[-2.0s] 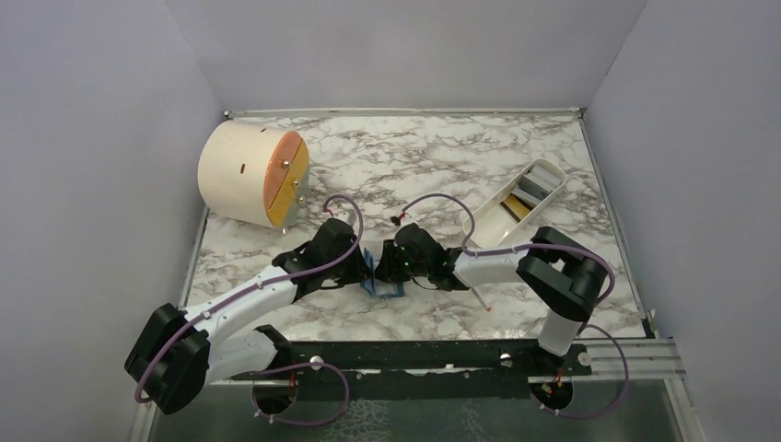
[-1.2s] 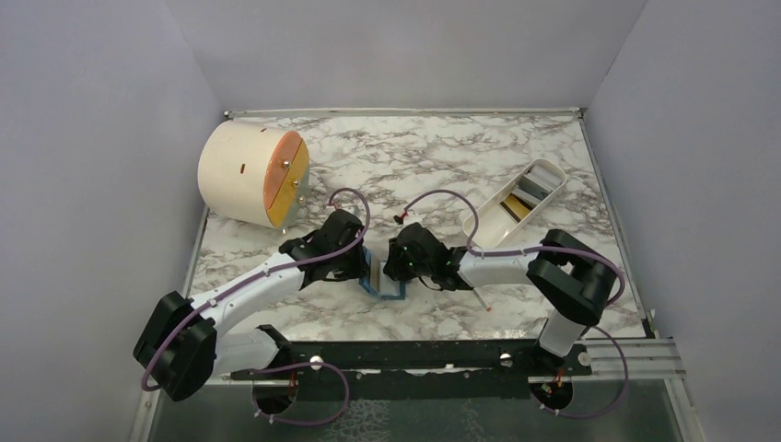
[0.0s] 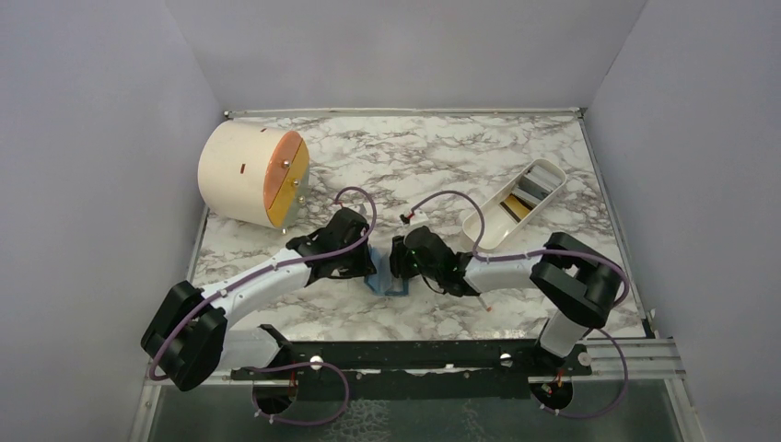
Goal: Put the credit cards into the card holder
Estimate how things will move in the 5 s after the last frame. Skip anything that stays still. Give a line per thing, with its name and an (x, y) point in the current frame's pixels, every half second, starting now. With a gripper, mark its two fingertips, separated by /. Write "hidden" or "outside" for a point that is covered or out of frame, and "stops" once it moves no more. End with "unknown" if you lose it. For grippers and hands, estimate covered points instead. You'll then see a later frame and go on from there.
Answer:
robot's left gripper: (373, 271)/(374, 271) (371, 273)/(372, 273) (357, 276)/(366, 275) (365, 279)/(365, 279) (368, 285)/(368, 285) stops
robot's right gripper: (387, 263)/(394, 260) (400, 245)/(412, 241) (432, 216)/(446, 210) (489, 189)/(506, 179) (520, 193)/(536, 182) (513, 198)/(528, 185) (524, 190)/(537, 178) (529, 185)/(538, 178) (532, 182)/(534, 180) stops

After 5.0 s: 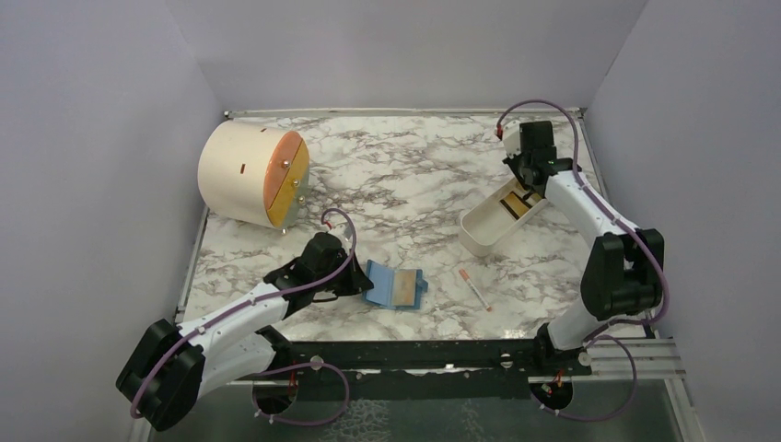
gold card with black stripe: (519, 201) (512, 206) (417, 228) (403, 269) (405, 278) (403, 283) (401, 284) (396, 285) (393, 286) stops
robot's right gripper: (532, 177)/(533, 176) (490, 184)/(491, 183) (425, 224)/(426, 223) (409, 262)/(411, 262) (412, 272)/(413, 272) (411, 276)/(412, 276) (407, 274)/(408, 274) (404, 278)/(405, 278) (402, 278)/(402, 279) (400, 280)/(400, 280) (394, 281)/(402, 283)

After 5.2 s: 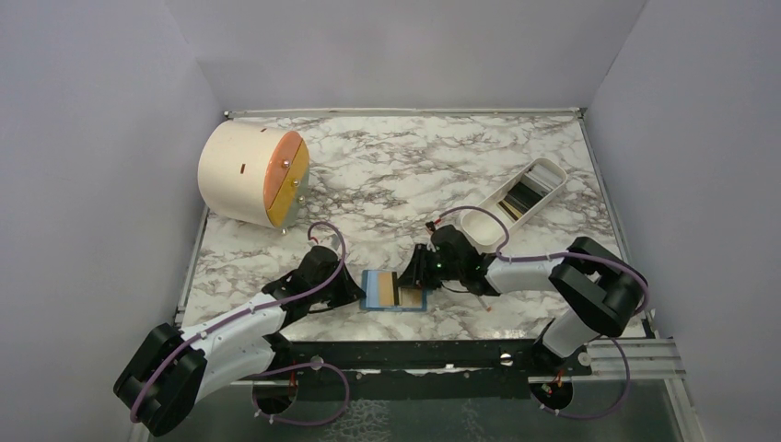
robot's right gripper: (397, 283)/(402, 285) (387, 288)/(390, 289) (385, 285)/(394, 284) (398, 221)/(414, 215) (505, 172)/(522, 166) (528, 180)/(545, 171) (532, 178)/(545, 169) (533, 180)/(544, 171) (536, 177)/(543, 172) (540, 173)/(543, 171) (538, 169)/(539, 168)

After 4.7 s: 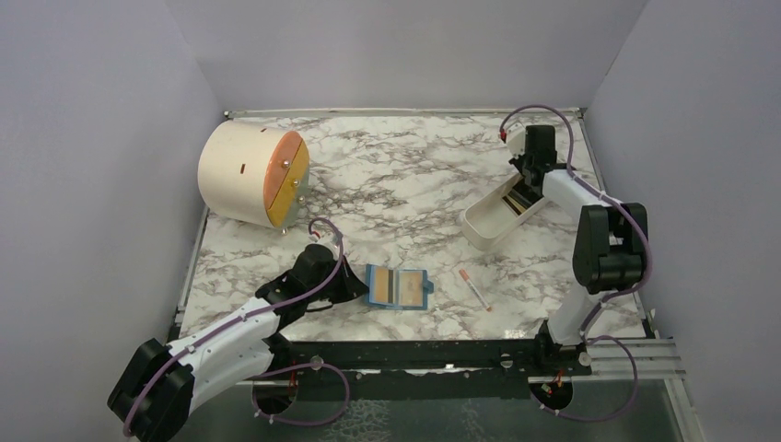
silver credit card: hidden hidden (471, 202) (430, 244) (414, 256) (404, 269) (392, 281) (383, 287) stops
robot's left gripper: (368, 288)/(368, 288) (361, 289)/(367, 288) (356, 272)/(377, 267) (383, 253)/(394, 250) (395, 247)/(400, 246) (397, 253)/(397, 253) (385, 266)/(385, 266) (381, 268)/(381, 268) (382, 268)/(382, 268) (384, 274)/(384, 274) (384, 276)/(384, 276)
robot's right gripper: (541, 172)/(542, 171) (529, 165)/(531, 165) (470, 198)/(472, 197) (437, 236)/(437, 236) (420, 250)/(420, 250) (416, 257)/(418, 259) (422, 259)/(429, 260) (414, 269)/(421, 268) (421, 279)/(426, 278) stops

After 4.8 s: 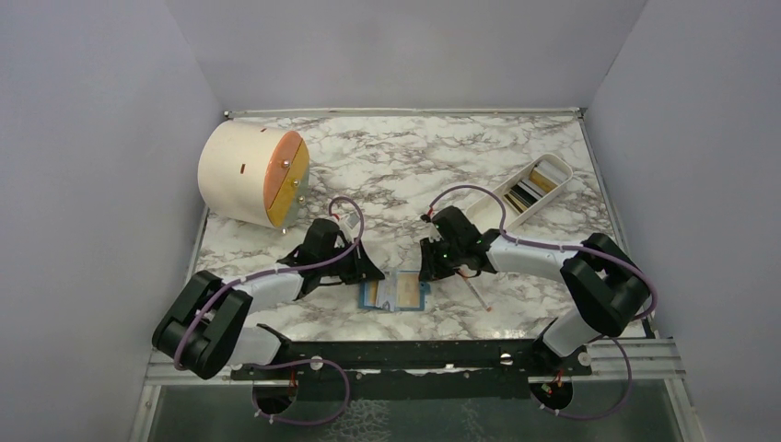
robot's left gripper: (384, 275)/(384, 275) (383, 274)/(383, 274) (381, 274)/(381, 274) (383, 273)/(383, 273) (382, 274)/(389, 272) (374, 269)/(388, 265) (376, 283)/(389, 278) (386, 289)/(398, 284) (380, 281)/(396, 277) (372, 288)/(395, 282) (385, 294)/(405, 286)
robot's right gripper: (420, 278)/(425, 277) (418, 278)/(422, 276) (418, 278)/(422, 277) (421, 281)/(425, 280) (421, 275)/(429, 274) (419, 286)/(426, 286) (417, 288)/(422, 288) stops

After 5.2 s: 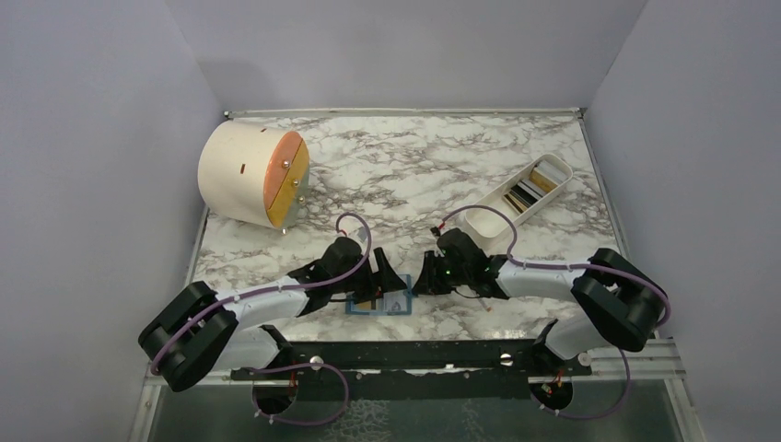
robot's left gripper: (385, 293)/(406, 285) (370, 277)/(396, 270) (351, 279)/(373, 268) (354, 282)/(375, 270) (357, 283)/(377, 272) (366, 280)/(381, 267) (372, 283)/(388, 271) (390, 284)/(408, 276) (375, 270)/(402, 265) (350, 271)/(380, 266) (341, 271)/(372, 266)
robot's right gripper: (414, 289)/(418, 289) (419, 276)/(426, 276) (389, 284)/(394, 284) (380, 293)/(382, 293) (378, 293)/(380, 293) (380, 287)/(386, 285) (407, 261)/(416, 258) (456, 197)/(469, 194) (511, 173)/(530, 171) (533, 176)/(550, 169) (540, 183)/(555, 175)

